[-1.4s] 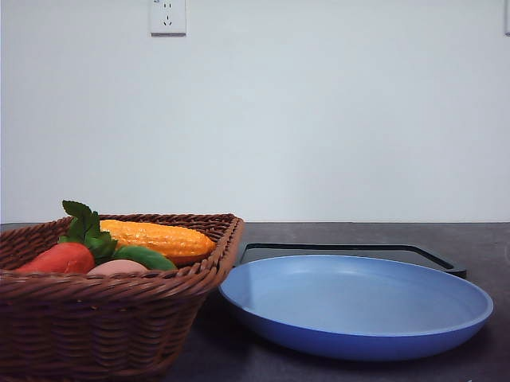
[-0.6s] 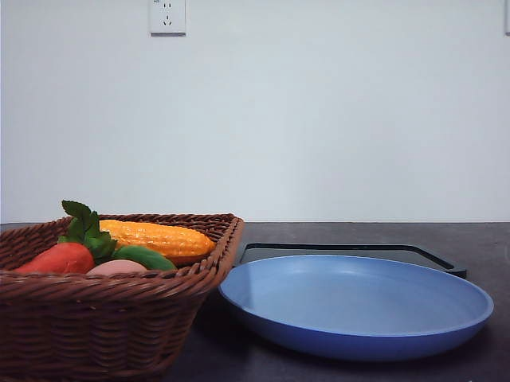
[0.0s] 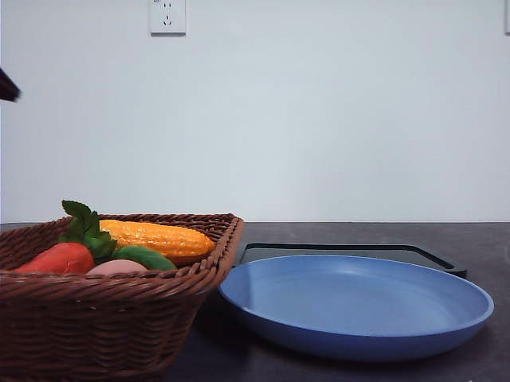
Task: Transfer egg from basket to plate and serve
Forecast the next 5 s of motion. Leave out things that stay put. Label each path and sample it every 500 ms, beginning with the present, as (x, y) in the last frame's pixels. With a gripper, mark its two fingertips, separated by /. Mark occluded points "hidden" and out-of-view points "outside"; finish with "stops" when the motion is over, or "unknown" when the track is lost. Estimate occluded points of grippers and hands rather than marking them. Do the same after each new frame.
blue plate: (356, 306) (356, 306) (356, 306) (369, 288) (402, 242) (435, 194) (453, 160) (453, 157) (441, 154) (395, 175) (339, 202)
brown egg: (118, 281) (118, 281) (118, 281) (118, 281) (118, 281) (118, 281) (118, 281) (109, 282) (86, 257) (149, 118) (219, 61)
robot's left gripper: (11, 86)/(11, 86) (58, 132)/(70, 114) (64, 129)/(84, 99) (64, 129)/(84, 99) (71, 134)/(99, 88) (71, 204)/(112, 168) (110, 274)/(158, 258) (114, 318)/(156, 312) (106, 310)/(134, 308) (164, 100)/(188, 90) (232, 68)/(258, 53)
robot's right gripper: outside outside (460, 266)/(483, 278) (436, 308)/(443, 312) (443, 268)/(443, 268) outside outside outside outside (496, 150)/(496, 150) (429, 206)/(429, 206)

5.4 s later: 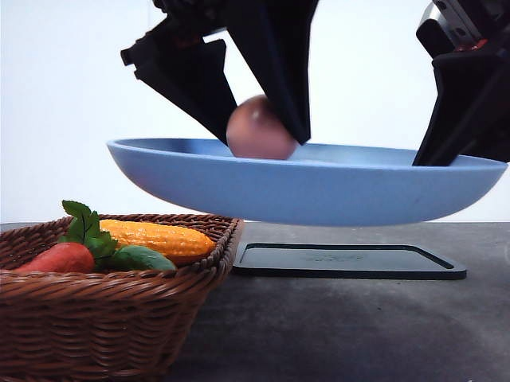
blue plate: (307, 181) (315, 188) (328, 195) (338, 195) (329, 229) (329, 240) (333, 243) stops
brown egg: (262, 131) (280, 146) (292, 164) (320, 182) (320, 225) (320, 238) (322, 241) (324, 243) stops
robot's left gripper: (276, 140)/(307, 131) (274, 164)/(332, 151) (243, 57)/(295, 33) outside outside outside outside outside outside (40, 42)/(40, 42) (18, 81)/(18, 81)
robot's right gripper: (398, 182)/(398, 182) (406, 187)/(406, 187) (414, 191)/(414, 191) (418, 189)/(418, 189) (385, 226)/(385, 226) (388, 245)/(389, 246) (393, 241)/(407, 250) (429, 137)/(429, 137) (392, 48)/(392, 48) (418, 52)/(418, 52) (426, 79)/(426, 79)

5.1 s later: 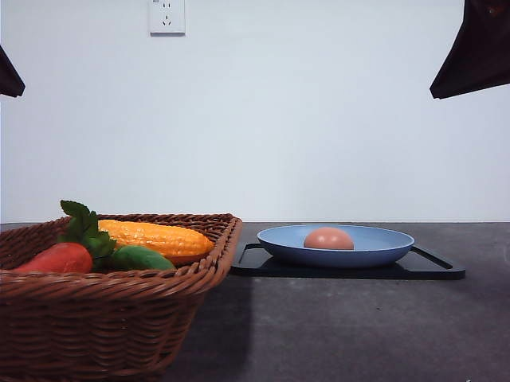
robot's left gripper: (18, 81)/(18, 81) outside outside outside stops
robot's right gripper: (426, 79)/(426, 79) (426, 79)/(426, 79) (426, 79)/(426, 79) (426, 79)/(426, 79) (426, 79)/(426, 79) (459, 48)/(459, 48) outside outside outside stops

